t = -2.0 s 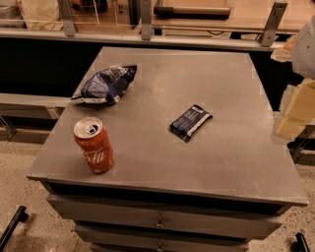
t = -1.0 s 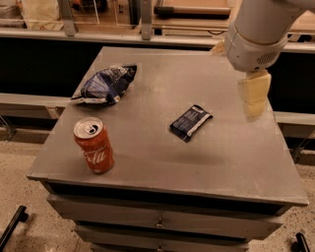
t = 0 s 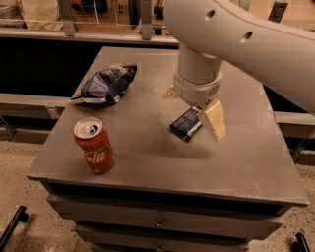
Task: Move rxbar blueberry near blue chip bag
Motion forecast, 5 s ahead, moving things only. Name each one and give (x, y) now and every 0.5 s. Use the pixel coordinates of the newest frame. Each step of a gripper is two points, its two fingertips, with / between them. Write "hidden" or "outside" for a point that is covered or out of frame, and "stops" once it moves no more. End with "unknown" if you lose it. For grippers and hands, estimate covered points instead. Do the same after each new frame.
robot gripper with yellow fingers: (163, 96)/(219, 140) (163, 96)/(220, 138) (161, 92)/(221, 131) (158, 94)/(218, 127) (157, 98)/(217, 124) (161, 98)/(220, 124) (164, 98)/(224, 127) (166, 99)/(225, 131) (170, 103)/(221, 132) (176, 108)/(214, 130) (185, 109)/(205, 123)

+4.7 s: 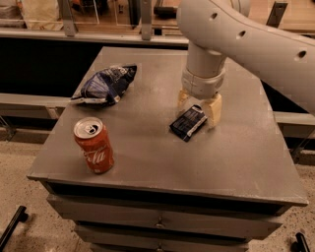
dark blue rxbar blueberry bar: (191, 123) (190, 122) (190, 123) (190, 108) (184, 101) (174, 97) (165, 94) (152, 92) (143, 91) (138, 92) (139, 96)
robot gripper with yellow fingers: (180, 109)/(212, 127) (185, 109)/(205, 123) (185, 109)/(205, 124) (186, 94)/(207, 109) (181, 87)/(201, 102) (171, 84)/(191, 99) (161, 81)/(181, 95) (148, 79)/(167, 92) (140, 78)/(158, 92) (132, 77)/(154, 92) (123, 72)/(156, 95)

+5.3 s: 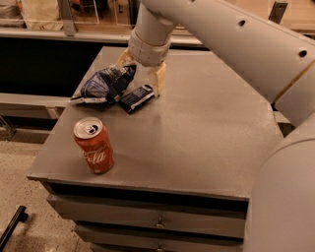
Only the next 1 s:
robot gripper with yellow fingers: (117, 68)/(157, 96) (112, 54)/(170, 92) (117, 43)/(176, 80)

